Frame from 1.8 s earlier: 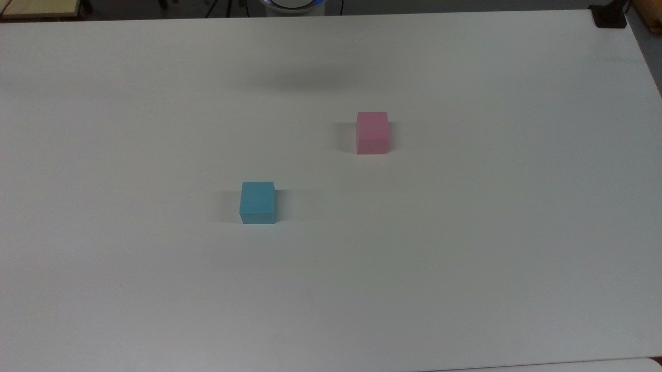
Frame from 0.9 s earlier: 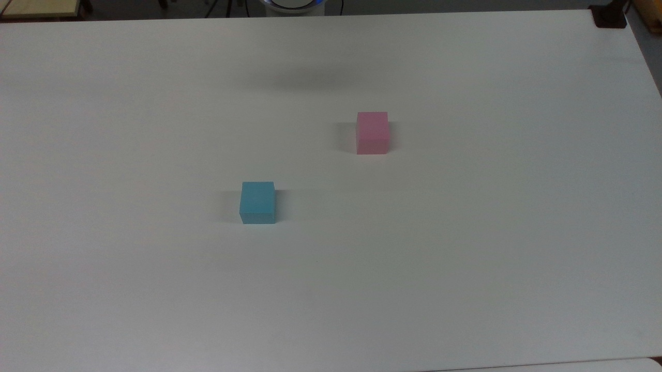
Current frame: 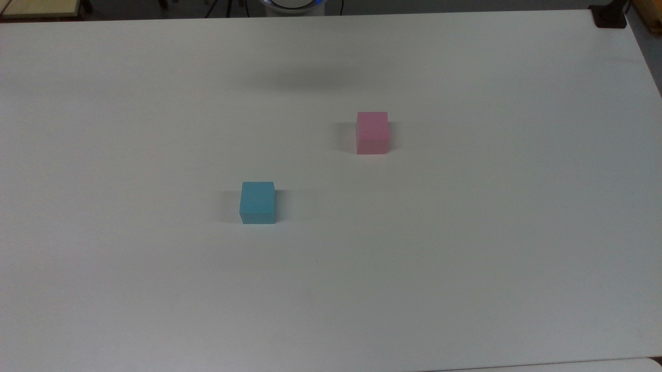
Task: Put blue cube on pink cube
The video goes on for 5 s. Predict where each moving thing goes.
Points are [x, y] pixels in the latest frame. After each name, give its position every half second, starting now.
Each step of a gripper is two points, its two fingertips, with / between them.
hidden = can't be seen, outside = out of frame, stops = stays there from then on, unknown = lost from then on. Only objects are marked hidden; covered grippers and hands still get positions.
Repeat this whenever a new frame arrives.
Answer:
black two-finger gripper: outside outside outside outside outside [204, 19]/[268, 14] [210, 56]/[273, 52] [226, 121]/[286, 122] [224, 155]/[282, 159] [224, 175]/[278, 181] [223, 187]/[275, 193]

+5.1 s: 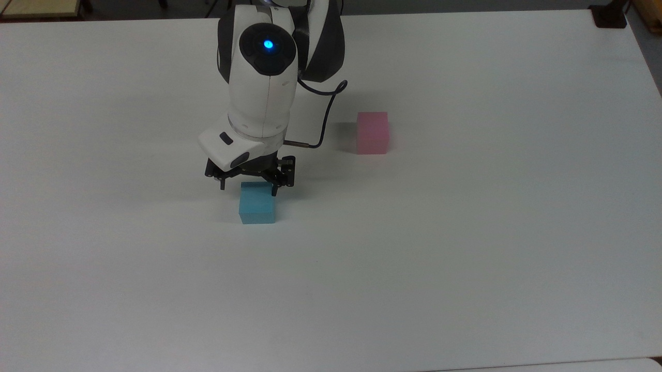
blue cube: [258, 203] [253, 204] [248, 195] [256, 139] [292, 85] [347, 66] [370, 88] [372, 106] [375, 113] stops
black two-finger gripper: [222, 189]/[274, 195] [229, 195]/[269, 200] [231, 185]/[265, 191] [238, 128]/[275, 136] [273, 74]/[311, 81] [327, 60]/[364, 60] [352, 82]/[386, 83] [354, 100]/[387, 101] [358, 107]/[390, 108] [352, 106]/[395, 108] [316, 85]/[369, 92]

